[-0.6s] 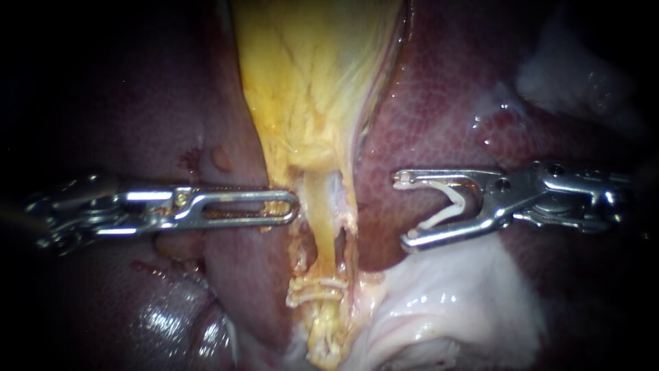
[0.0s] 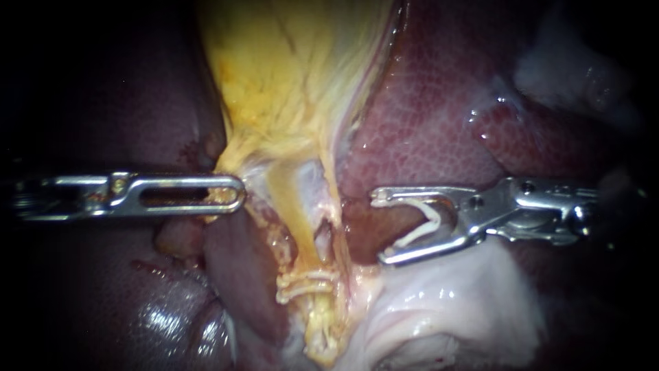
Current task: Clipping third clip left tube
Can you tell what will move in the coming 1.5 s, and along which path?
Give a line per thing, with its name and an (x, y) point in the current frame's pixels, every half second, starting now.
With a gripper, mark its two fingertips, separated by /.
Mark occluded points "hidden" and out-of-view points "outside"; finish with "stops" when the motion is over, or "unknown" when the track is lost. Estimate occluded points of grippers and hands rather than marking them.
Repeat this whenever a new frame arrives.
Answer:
white surgical clip: (414, 222) (349, 259) (322, 263) (307, 265)
right gripper: (372, 196)/(381, 259) (314, 235)/(318, 292) (297, 239)/(289, 293) (288, 242)/(273, 295)

